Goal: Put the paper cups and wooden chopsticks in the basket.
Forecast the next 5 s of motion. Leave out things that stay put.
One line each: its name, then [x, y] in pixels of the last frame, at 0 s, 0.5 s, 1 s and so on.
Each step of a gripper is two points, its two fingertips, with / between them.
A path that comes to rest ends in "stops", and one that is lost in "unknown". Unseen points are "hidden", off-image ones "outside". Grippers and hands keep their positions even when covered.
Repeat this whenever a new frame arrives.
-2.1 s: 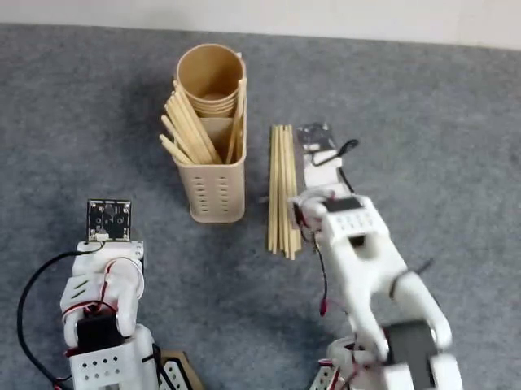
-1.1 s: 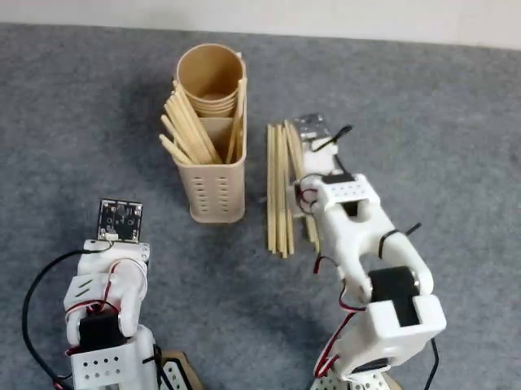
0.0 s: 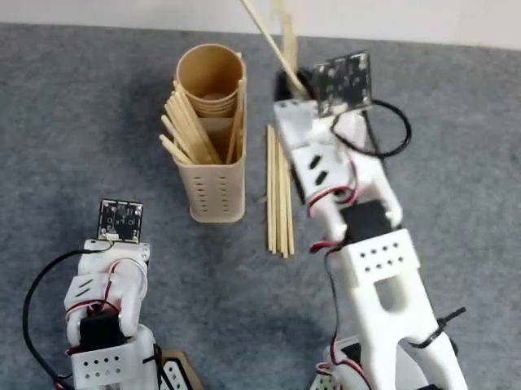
wooden chopstick: [281, 58] [204, 68] [201, 120] [263, 190] [277, 223] [284, 243] [277, 236] [275, 196] [289, 117] [281, 54] [187, 61]
wooden chopstick: [293, 65] [209, 55] [210, 105] [223, 134] stops
wooden chopstick: [289, 61] [204, 50] [200, 94] [204, 130] stops
wooden chopstick: [289, 191] [289, 191] [289, 191] [289, 191] [290, 191] [291, 191] [290, 190] [292, 187] [296, 183] [298, 180] [293, 175]
wooden chopstick: [283, 193] [283, 193] [283, 193] [284, 193] [286, 193] [287, 193] [287, 193] [289, 195] [293, 201] [296, 206] [296, 206]
right gripper: [282, 73]/[296, 70] [199, 65]/[215, 61] [209, 120]/[228, 111] [245, 114]/[283, 97] [283, 179]/[304, 170] [303, 217]/[316, 213] [294, 209]/[308, 205] [286, 173]/[301, 169] [289, 110]/[304, 107] [273, 60]/[287, 56] [179, 57]/[194, 54]

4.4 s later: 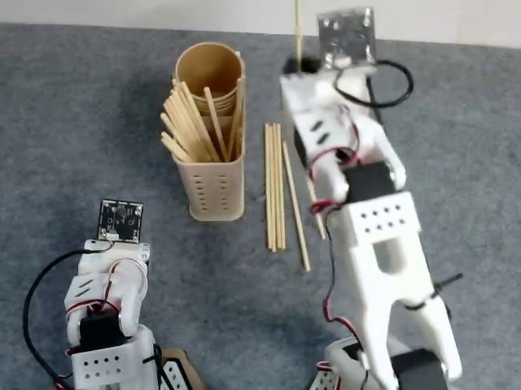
wooden chopstick: [300, 53] [206, 60] [191, 89] [196, 125] [197, 132] stops
wooden chopstick: [300, 180] [294, 176] [293, 175] [293, 175] [293, 175] [293, 175] [293, 176] [292, 178] [292, 180] [282, 135] [270, 77]
wooden chopstick: [296, 206] [296, 206] [296, 206] [296, 206] [296, 206] [296, 206] [296, 204] [294, 203] [293, 202] [284, 152] [274, 89]
right gripper: [291, 60]/[306, 57] [198, 57]/[212, 54] [199, 78]/[219, 69] [225, 104]/[252, 89] [308, 167]/[335, 159] [290, 200]/[310, 192] [290, 200]/[308, 193] [288, 199]/[303, 192] [286, 198]/[298, 192] [280, 163]/[292, 158] [274, 120]/[285, 116]

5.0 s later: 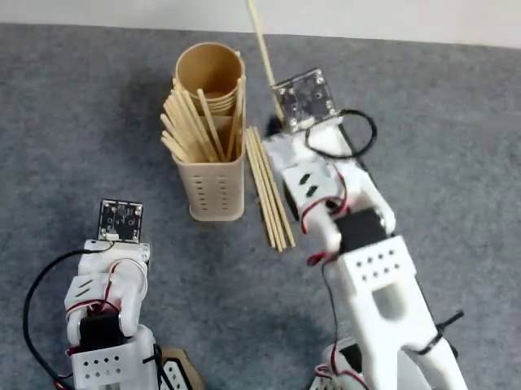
wooden chopstick: [270, 77] [213, 75] [199, 98] [211, 129] stops
wooden chopstick: [274, 89] [217, 86] [204, 107] [217, 136] stops
wooden chopstick: [265, 189] [265, 189] [265, 189] [265, 189] [265, 189] [265, 189] [264, 189] [282, 181] [310, 173] stops
wooden chopstick: [268, 187] [268, 187] [268, 187] [268, 187] [268, 187] [268, 187] [267, 187] [286, 180] [314, 172] stops
wooden chopstick: [274, 187] [274, 187] [274, 187] [274, 187] [274, 187] [274, 187] [273, 186] [291, 180] [321, 170] stops
right gripper: [274, 120]/[285, 116] [218, 112]/[230, 107] [205, 111]/[225, 98] [228, 130]/[259, 110] [274, 195]/[303, 185] [268, 210]/[295, 200] [265, 213]/[287, 205] [283, 201]/[299, 196] [304, 191]/[321, 187] [286, 201]/[306, 196] [261, 214]/[281, 207]

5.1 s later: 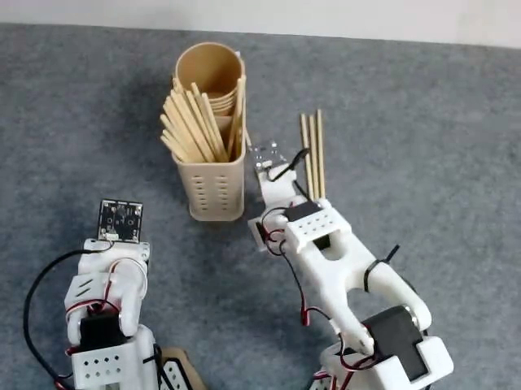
wooden chopstick: [265, 186] [267, 184] [265, 184] [266, 184] [267, 184] [269, 181] [290, 169] [314, 155] [316, 164] [317, 169] [321, 169]
right gripper: [261, 214]/[281, 207] [265, 213]/[275, 210] [278, 211]/[295, 206] [264, 213]/[279, 207] [265, 212]/[275, 209] [267, 210]/[277, 207] [287, 198]/[297, 196] [309, 187]/[319, 186] [305, 188]/[326, 186] [301, 188]/[329, 184] [307, 184]/[322, 180]

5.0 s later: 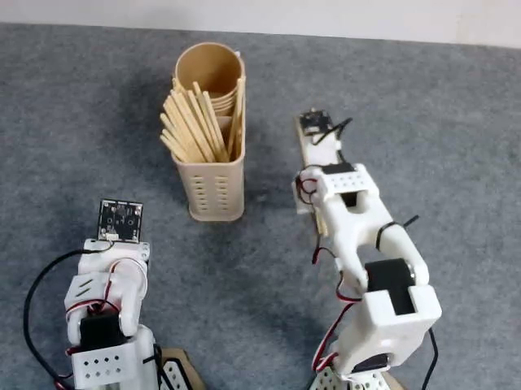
wooden chopstick: [321, 169] [325, 168] [325, 168] [325, 168] [325, 168] [325, 168] [325, 168] [325, 168] [317, 159] [263, 118] [209, 77]
wooden chopstick: [308, 175] [310, 156] [286, 158] [274, 164] [270, 167] stops
wooden chopstick: [313, 175] [312, 149] [273, 62] [232, 65] [227, 107] [234, 129] stops
wooden chopstick: [318, 171] [315, 149] [276, 62] [236, 64] [231, 107] [238, 129] stops
right gripper: [307, 184]/[322, 180] [309, 161]/[321, 158] [267, 80]/[283, 78] [231, 101]/[245, 99] [222, 119]/[252, 108] [267, 139]/[302, 128] [320, 170]/[348, 167] [319, 180]/[336, 178] [315, 173]/[324, 171] [264, 148]/[274, 146] [214, 123]/[225, 121]

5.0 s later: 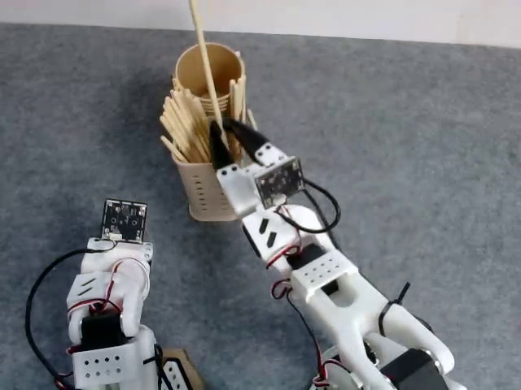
wooden chopstick: [209, 77] [212, 104] [215, 131] [215, 131] [215, 131] [215, 131] [215, 131] [215, 131] [213, 132] stops
wooden chopstick: [270, 167] [270, 167] [270, 167] [270, 167] [270, 167] [280, 107] [213, 69] [192, 83] [205, 108] [218, 134] [218, 134]
left gripper: [121, 258]/[129, 258] [121, 258]/[129, 258] [121, 258]/[129, 258] [121, 258]/[129, 258] [121, 258]/[129, 258] [121, 258]/[129, 258] [121, 258]/[129, 258] [121, 258]/[129, 258] [98, 234]/[107, 230] [75, 210]/[85, 202] [111, 170]/[120, 166]
right gripper: [214, 123]/[225, 121] [248, 156]/[267, 151] [282, 190]/[309, 181] [269, 193]/[293, 185] [273, 192]/[283, 187] [286, 145]/[296, 141] [211, 87]/[224, 83] [211, 146]/[221, 143] [246, 192]/[257, 187] [281, 237]/[293, 231] [288, 237]/[300, 232]

